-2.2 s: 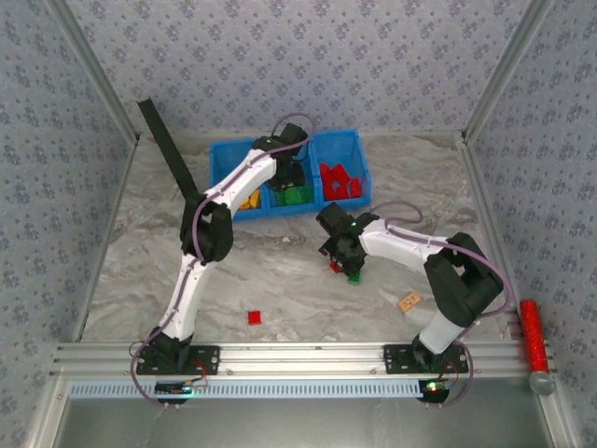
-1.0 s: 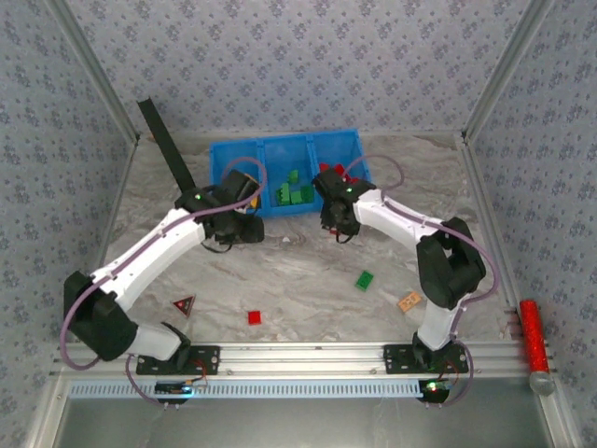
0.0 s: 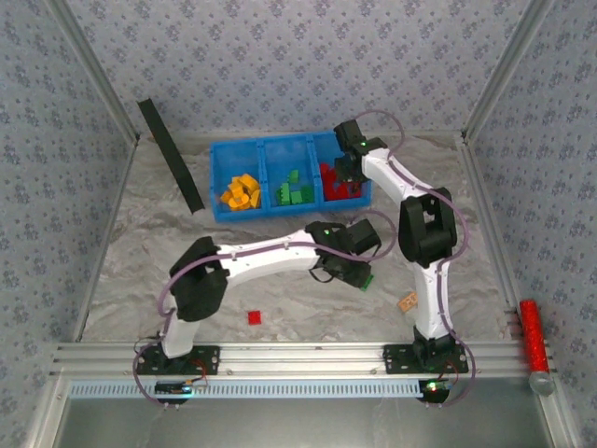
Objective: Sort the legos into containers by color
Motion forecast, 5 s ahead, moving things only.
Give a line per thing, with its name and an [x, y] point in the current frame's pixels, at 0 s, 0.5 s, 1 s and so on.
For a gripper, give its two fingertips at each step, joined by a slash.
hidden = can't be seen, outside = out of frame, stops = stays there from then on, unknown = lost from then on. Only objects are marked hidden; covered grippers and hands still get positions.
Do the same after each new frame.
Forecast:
green lego brick: [364, 279] [363, 280] [362, 281] [356, 279] [334, 265] hidden hidden hidden hidden [296, 173] [296, 173]
robot's left gripper: [342, 269]/[359, 276] [359, 272]/[375, 281] [354, 276]/[370, 286] [357, 276]/[366, 281] [331, 260]/[339, 263] [310, 189]/[319, 190] [291, 171]/[298, 171] [281, 175]/[295, 175] [274, 150]/[295, 150] [247, 155]/[270, 153] [216, 180]/[242, 178]
robot's right gripper: [345, 176]/[356, 175] [336, 179]/[355, 177] [336, 156]/[358, 154] [354, 159]/[379, 156] [381, 215]/[409, 213] [318, 276]/[345, 267] [269, 292]/[296, 279] [249, 309]/[274, 296] [236, 315]/[261, 303] [246, 321]/[270, 310] [255, 318]/[268, 312]

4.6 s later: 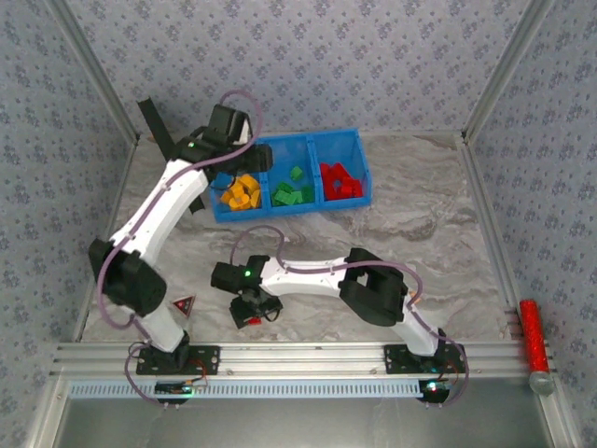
red lego brick: [254, 318] [260, 315] [309, 289] [328, 192] [332, 178] [335, 169] [338, 170] stops
robot's left gripper: [242, 161]/[266, 159] [209, 187]/[236, 185] [191, 239]/[218, 237] [214, 279]/[240, 276] [223, 282]/[249, 280] [228, 273]/[255, 273] [231, 260]/[260, 261] [197, 221]/[233, 221] [160, 224]/[196, 220] [153, 223]/[186, 215] [162, 221]/[194, 215]
robot's right gripper: [246, 321]/[269, 311] [257, 318]/[268, 312] [305, 287]/[314, 283] [321, 189]/[330, 187] [330, 168]/[338, 165] [332, 167]/[343, 165] [329, 156]/[353, 151] [338, 179]/[373, 169] [374, 214]/[409, 208] [391, 224]/[424, 223] [393, 215]/[426, 213]

